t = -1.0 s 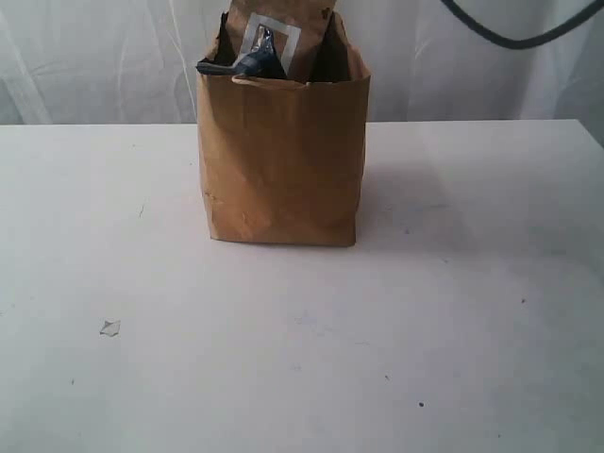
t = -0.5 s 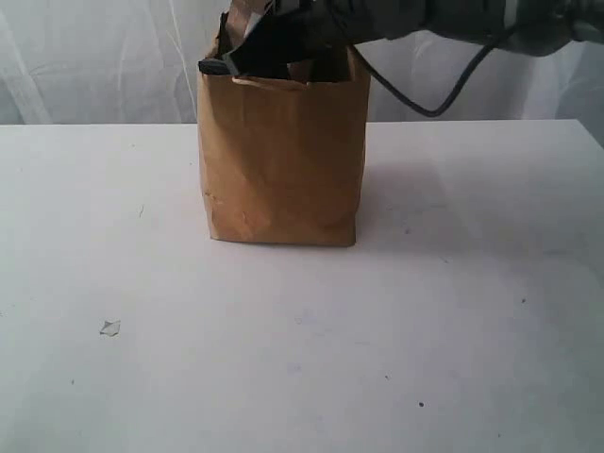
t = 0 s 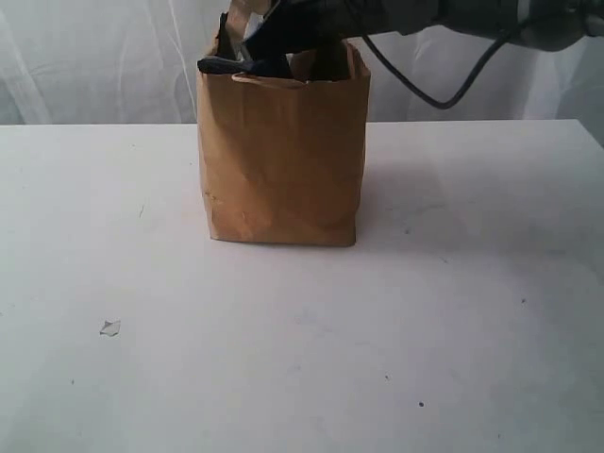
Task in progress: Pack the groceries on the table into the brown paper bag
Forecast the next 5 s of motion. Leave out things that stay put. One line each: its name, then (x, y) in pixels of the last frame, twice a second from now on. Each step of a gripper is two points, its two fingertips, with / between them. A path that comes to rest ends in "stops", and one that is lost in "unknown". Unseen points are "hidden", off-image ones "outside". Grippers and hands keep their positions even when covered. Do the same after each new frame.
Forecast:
robot's right gripper: (274, 27)/(293, 15) outside (299, 22)/(320, 11) (425, 24)/(425, 24) (602, 5)/(602, 5) outside outside outside outside outside outside

